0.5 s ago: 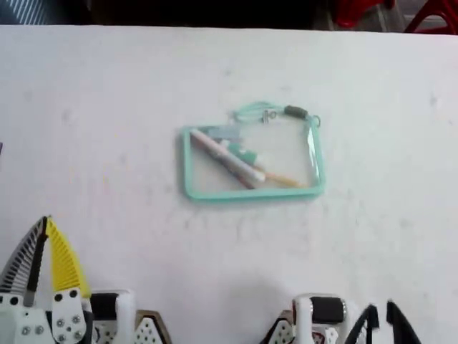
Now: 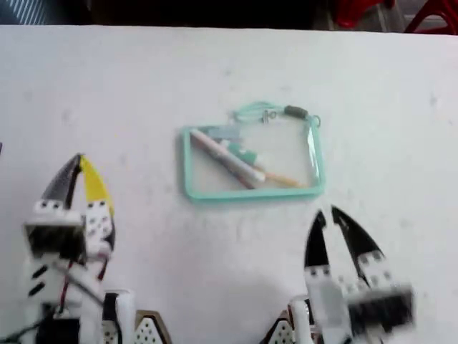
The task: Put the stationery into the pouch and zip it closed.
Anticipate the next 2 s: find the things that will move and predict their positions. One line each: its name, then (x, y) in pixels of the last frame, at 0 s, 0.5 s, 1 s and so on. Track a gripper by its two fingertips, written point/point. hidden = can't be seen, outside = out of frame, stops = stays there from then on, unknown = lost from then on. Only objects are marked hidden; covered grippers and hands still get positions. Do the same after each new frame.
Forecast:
left gripper: (79, 153)/(82, 155) (125, 162)/(128, 163) (133, 193)/(136, 194) (129, 216)/(132, 217) (130, 219)/(134, 220)
right gripper: (320, 209)/(333, 206) (292, 191)/(304, 189) (282, 215)/(292, 212) (282, 235)/(292, 231) (282, 235)/(292, 231)

